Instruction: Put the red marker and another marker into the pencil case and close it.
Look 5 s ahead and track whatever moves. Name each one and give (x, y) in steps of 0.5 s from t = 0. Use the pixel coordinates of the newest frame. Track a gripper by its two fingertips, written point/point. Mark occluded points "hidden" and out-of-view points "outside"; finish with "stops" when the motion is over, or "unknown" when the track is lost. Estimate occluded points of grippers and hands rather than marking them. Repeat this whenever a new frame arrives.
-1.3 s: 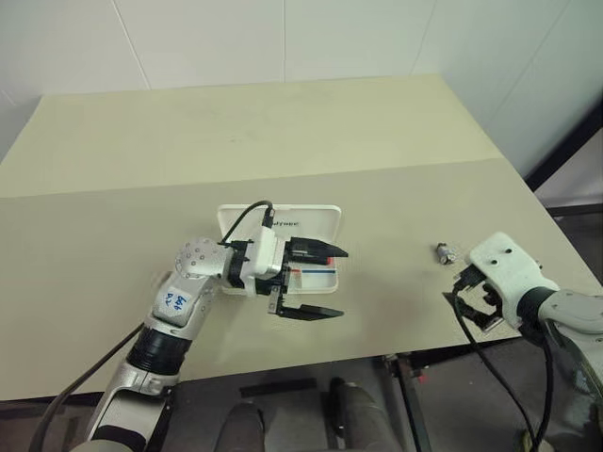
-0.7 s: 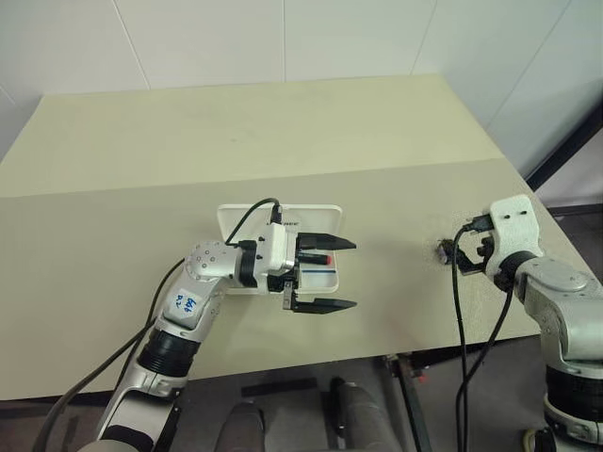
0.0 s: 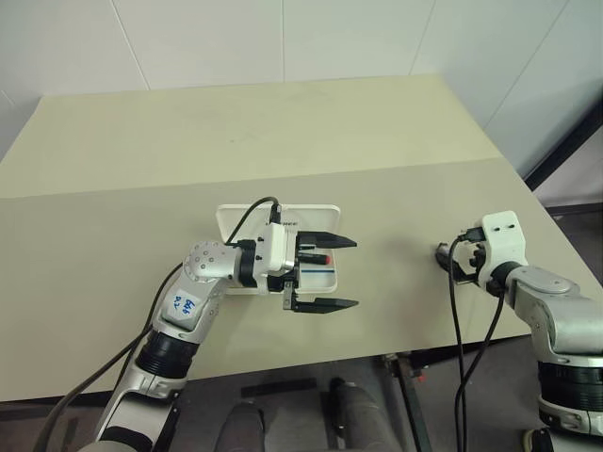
small grey-purple eraser: (445, 253) (443, 253) (432, 227) (354, 260) (326, 273) (322, 274) (318, 276) stops
left gripper: (357, 244)/(359, 302) (358, 242)/(360, 300) (349, 239)/(351, 296) (333, 229)/(335, 283) (324, 223)/(324, 276) (323, 222)/(323, 276) (322, 221)/(322, 276) (323, 224)/(325, 279) (324, 227)/(328, 282) (325, 199)/(333, 249) (303, 150)/(310, 176)
right gripper: (436, 252)/(479, 242) (436, 255)/(449, 249) (428, 230)/(438, 223) (349, 264)/(358, 255) (321, 278)/(329, 267) (316, 279)/(323, 269) (311, 280)/(318, 270) (319, 293)/(329, 263) (333, 304)/(343, 258) (359, 266)/(381, 220) (359, 230)/(388, 186)

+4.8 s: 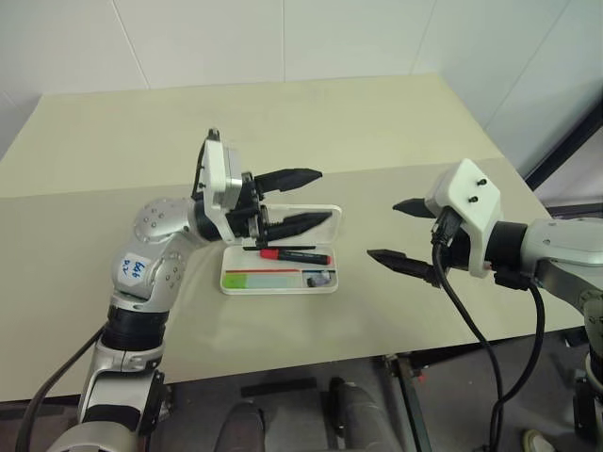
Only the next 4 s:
white hinged pencil case: (279, 250) (279, 250) (278, 252) (278, 253) (278, 264) stops
left gripper: (322, 173)/(333, 214) (275, 115)/(277, 120) (248, 157)/(249, 161) (240, 194)/(242, 197) (236, 237)/(238, 239) (242, 274)/(242, 277) (256, 273)/(256, 277) (278, 210)/(279, 214) (286, 194)/(287, 230)
right gripper: (367, 251)/(392, 207) (349, 198)/(382, 154) (334, 211)/(365, 171) (332, 217)/(362, 180) (335, 218)/(366, 181) (336, 222)/(367, 186) (336, 225)/(367, 189) (343, 240)/(371, 202) (359, 260)/(382, 220)

